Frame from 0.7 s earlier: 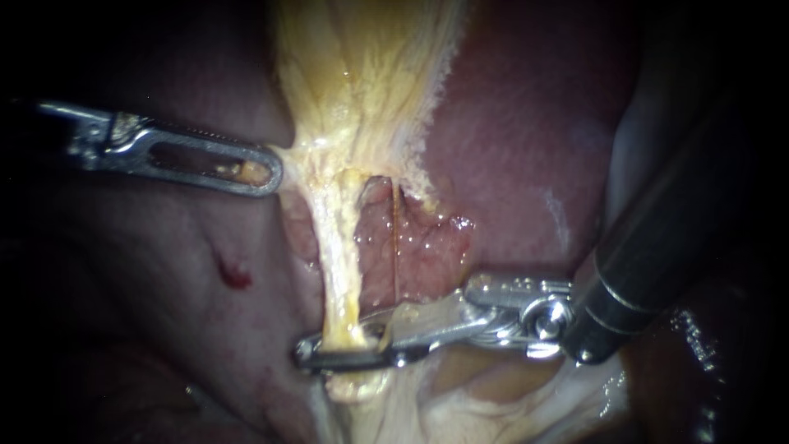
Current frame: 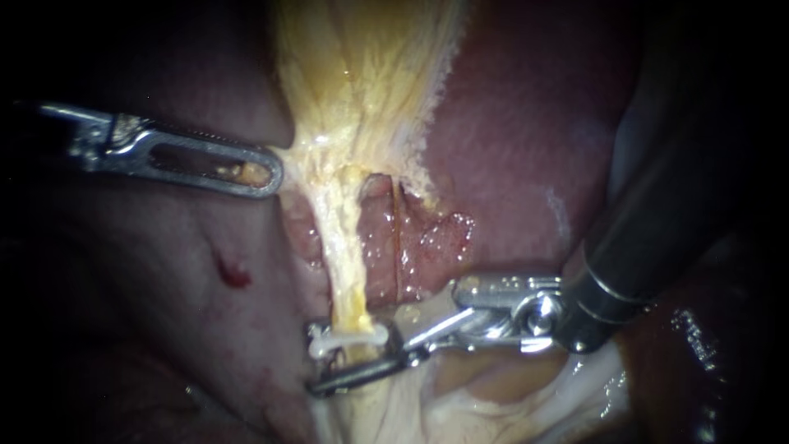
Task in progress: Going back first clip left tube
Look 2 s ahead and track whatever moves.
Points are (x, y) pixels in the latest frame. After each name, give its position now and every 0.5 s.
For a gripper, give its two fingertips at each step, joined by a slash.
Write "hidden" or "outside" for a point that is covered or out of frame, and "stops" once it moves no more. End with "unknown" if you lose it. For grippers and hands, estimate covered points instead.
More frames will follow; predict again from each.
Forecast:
white surgical clip: (349, 340) (351, 325) (351, 318) stops
left gripper: (281, 178)/(279, 170) (281, 178)/(279, 171) (280, 180)/(277, 172) (279, 181)/(276, 173) (300, 194)/(298, 186)
right gripper: (313, 331)/(311, 390) (318, 283)/(314, 350) (380, 248)/(381, 319) (446, 224)/(454, 299) (470, 214)/(480, 290)

